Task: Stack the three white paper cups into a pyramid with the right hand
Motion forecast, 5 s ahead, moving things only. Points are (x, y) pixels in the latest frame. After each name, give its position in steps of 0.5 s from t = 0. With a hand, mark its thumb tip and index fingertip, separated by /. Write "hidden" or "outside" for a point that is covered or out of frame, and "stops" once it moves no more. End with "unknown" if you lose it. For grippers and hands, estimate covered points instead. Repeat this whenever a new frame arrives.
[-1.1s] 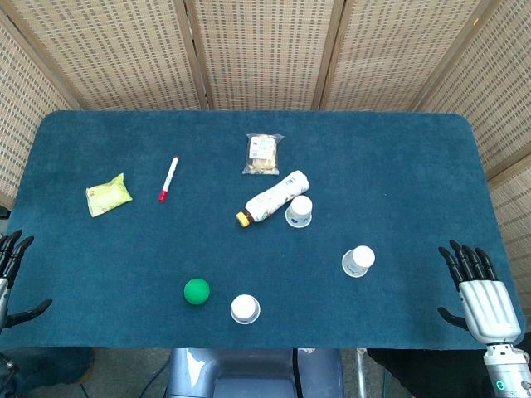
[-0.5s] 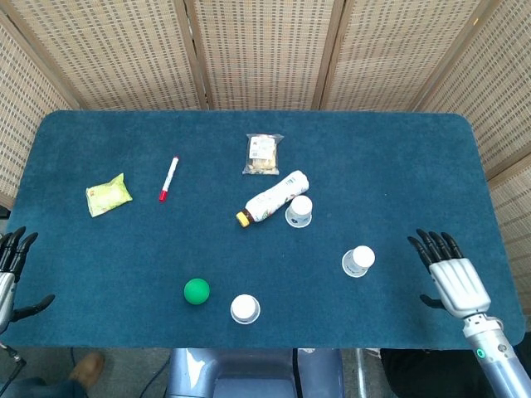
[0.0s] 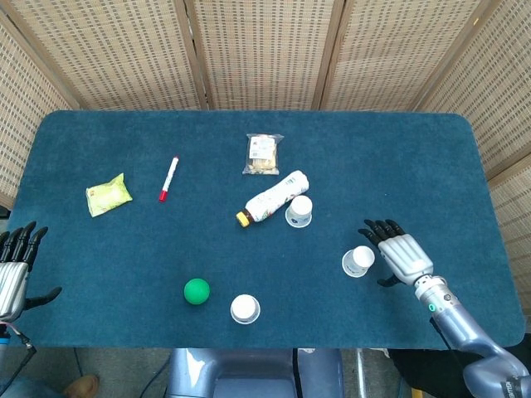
white paper cup: (358, 261) (356, 267) (329, 291) (295, 309) (279, 309) stops
white paper cup: (299, 211) (299, 211) (299, 211) (299, 211) (299, 211) (299, 211) (299, 211) (299, 211) (299, 212) (294, 223) (279, 248)
right robot hand: (378, 282)/(358, 231) (371, 276)/(358, 247) (345, 296)/(327, 272) (312, 310)/(288, 290) (296, 310)/(266, 288) (307, 299)/(264, 263) (346, 265)/(313, 218) (343, 239)/(319, 188) (309, 232)/(289, 192) (297, 236)/(284, 210) (283, 260)/(269, 238)

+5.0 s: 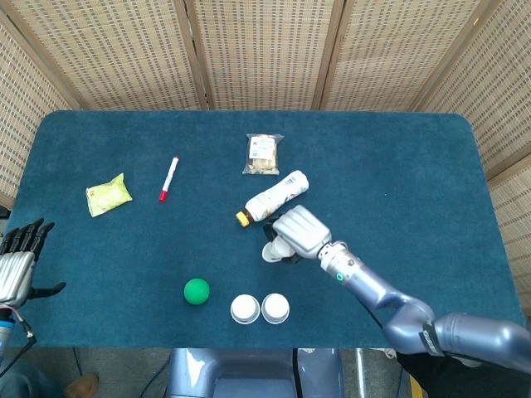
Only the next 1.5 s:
white paper cup: (279, 248) (275, 297) (266, 309) (262, 308)
left robot hand: (65, 284)/(54, 223) (59, 287)/(44, 224) stops
right robot hand: (283, 260)/(269, 238) (282, 308)/(261, 289) (273, 320)/(251, 301) (271, 319)/(239, 293)

